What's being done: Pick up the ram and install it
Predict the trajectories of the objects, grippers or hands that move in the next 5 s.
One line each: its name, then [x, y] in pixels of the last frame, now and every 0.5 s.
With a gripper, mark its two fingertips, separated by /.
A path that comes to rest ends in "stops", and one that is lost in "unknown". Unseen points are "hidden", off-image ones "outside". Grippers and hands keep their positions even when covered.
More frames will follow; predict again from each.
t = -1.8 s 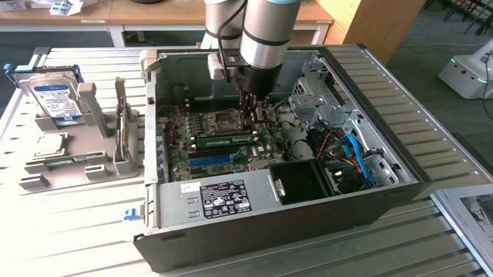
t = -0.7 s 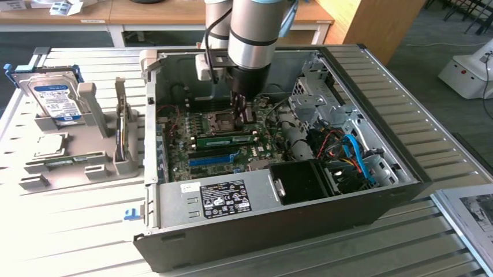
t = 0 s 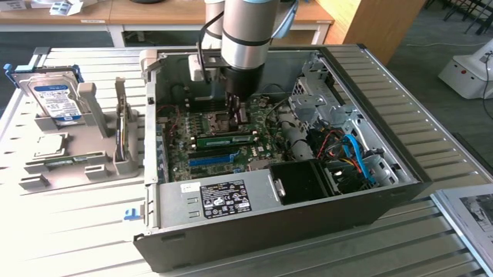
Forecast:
black robot gripper: [233, 131]/[233, 129] [229, 131]/[229, 129] [225, 132]/[225, 129] [223, 132]/[223, 129] [221, 132]/[221, 129] stops

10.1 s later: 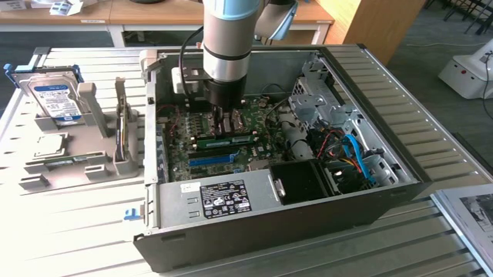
black robot gripper: [220, 139]/[220, 137] [220, 139]/[220, 137] [220, 139]/[220, 137] [220, 139]/[220, 137] [220, 138]/[220, 136] [220, 137]/[220, 134] [220, 134]/[220, 132] [221, 132]/[221, 130] [221, 130]/[221, 128] stops

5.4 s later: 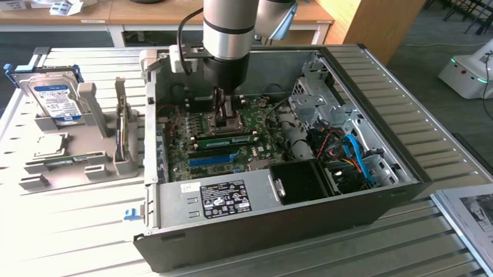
black robot gripper: [221, 126]/[221, 124] [221, 124]/[221, 122] [221, 123]/[221, 120] [222, 121]/[222, 118] [222, 119]/[222, 117] [222, 117]/[222, 115] [222, 115]/[222, 113] [222, 114]/[222, 111] [222, 112]/[222, 109] stops

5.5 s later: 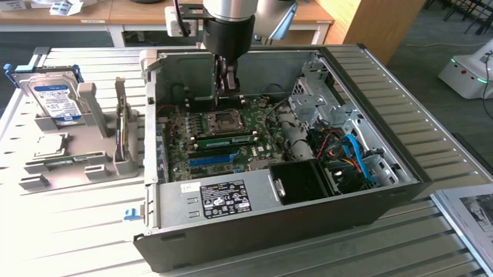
black robot gripper: [223, 106]/[223, 104] [224, 106]/[224, 104] [226, 106]/[226, 103] [227, 106]/[227, 103] [230, 105]/[230, 103] [232, 105]/[232, 103] stops

